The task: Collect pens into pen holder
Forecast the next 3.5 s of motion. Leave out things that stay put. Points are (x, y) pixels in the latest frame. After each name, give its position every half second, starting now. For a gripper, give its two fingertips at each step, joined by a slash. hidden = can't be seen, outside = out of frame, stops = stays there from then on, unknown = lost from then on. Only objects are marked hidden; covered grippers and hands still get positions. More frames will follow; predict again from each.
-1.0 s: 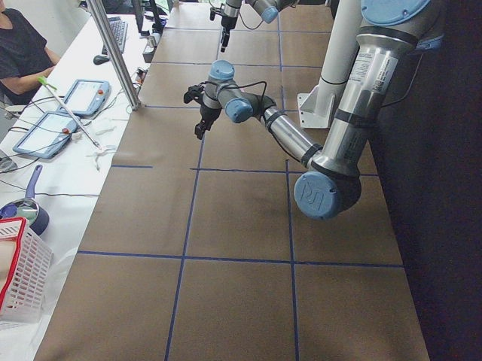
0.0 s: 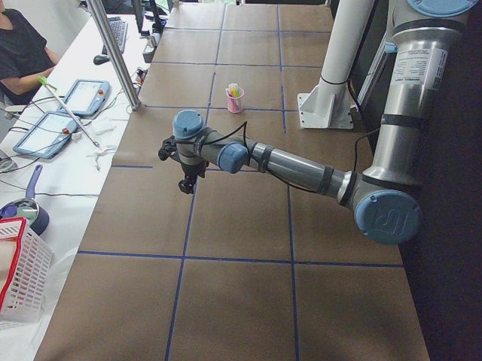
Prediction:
robot's left gripper: (192, 194)/(202, 179) (201, 218)/(211, 196) (213, 233)/(219, 208) (210, 240)/(215, 214) (207, 246)/(211, 219) (204, 248)/(210, 221) (204, 247)/(210, 221) (207, 252)/(212, 226)

